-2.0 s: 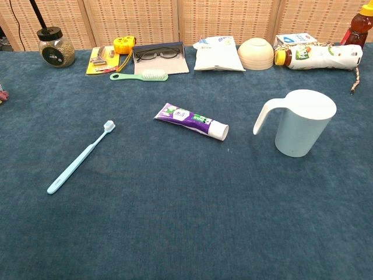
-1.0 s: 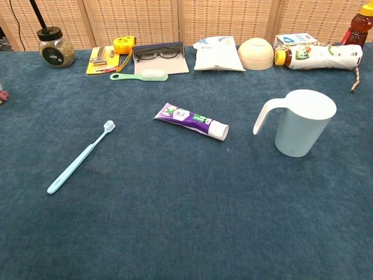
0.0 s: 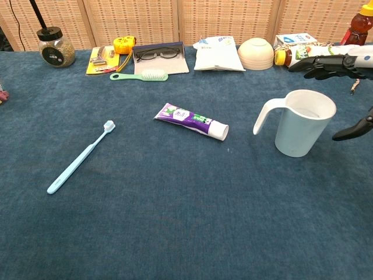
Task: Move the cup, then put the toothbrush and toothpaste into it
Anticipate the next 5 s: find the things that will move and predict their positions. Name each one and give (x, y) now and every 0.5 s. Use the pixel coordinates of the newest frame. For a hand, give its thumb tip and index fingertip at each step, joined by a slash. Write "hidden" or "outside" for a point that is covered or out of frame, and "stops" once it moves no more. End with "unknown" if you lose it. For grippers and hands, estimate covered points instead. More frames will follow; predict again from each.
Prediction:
light blue cup with handle: (301, 121) (302, 122) (299, 120) (269, 117) (215, 129) (168, 149) (157, 153) (149, 150) (153, 152) stops
right robot hand: (333, 138)/(289, 70) (319, 137)/(286, 84) (309, 135)/(284, 96) (281, 135)/(251, 92) (226, 151)/(193, 106) (176, 172)/(148, 125) (162, 176)/(133, 128) (169, 151)/(132, 93) (210, 101)/(165, 40) (287, 45)/(245, 0) outside

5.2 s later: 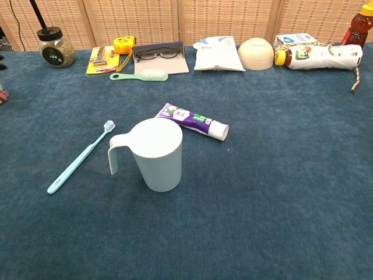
light blue toothbrush: (82, 157) (82, 157) (82, 157) (81, 158) (81, 160) (81, 158) (80, 142) (69, 100) (52, 54) (43, 48) (73, 66)
left robot hand: outside (17, 156)/(77, 106) (49, 160)/(103, 134) (65, 165)/(104, 155) (72, 168)/(99, 163) (74, 166)/(90, 162) (74, 149)/(84, 144) (68, 105)/(74, 98) (54, 58)/(57, 48) (36, 52)/(47, 41) (75, 78)/(87, 66)

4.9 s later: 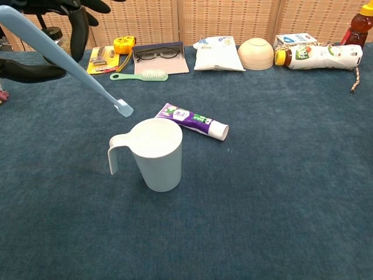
light blue toothbrush: (63, 60) (113, 92) (154, 135) (174, 133) (167, 129) stops
purple toothpaste tube: (192, 121) (192, 121) (192, 121) (192, 121) (192, 121) (192, 121) (192, 121) (192, 121) (181, 127) (170, 109) (154, 70)
left robot hand: (65, 72)/(76, 60) (112, 99)/(126, 87) (139, 124)/(170, 103) (128, 106)/(173, 42) (112, 70)/(147, 18) (139, 100)/(172, 61) (163, 124)/(200, 89) (178, 120)/(217, 99) (181, 129)/(194, 125) (170, 110)/(183, 103) (150, 71)/(162, 57)

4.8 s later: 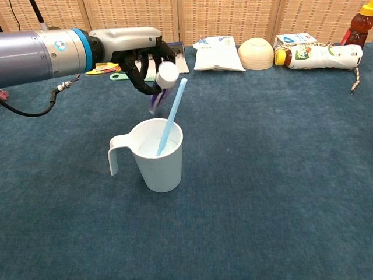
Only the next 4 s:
purple toothpaste tube: (163, 87) (141, 45) (128, 42) (119, 65) (128, 94) (147, 123) (163, 140) stops
left robot hand: (161, 90)/(173, 75) (135, 44)/(146, 30) (116, 34)/(133, 27) (108, 62)/(130, 57) (117, 94)/(136, 85) (123, 98)/(147, 86) (85, 55)/(114, 39) (31, 24)/(55, 0) outside

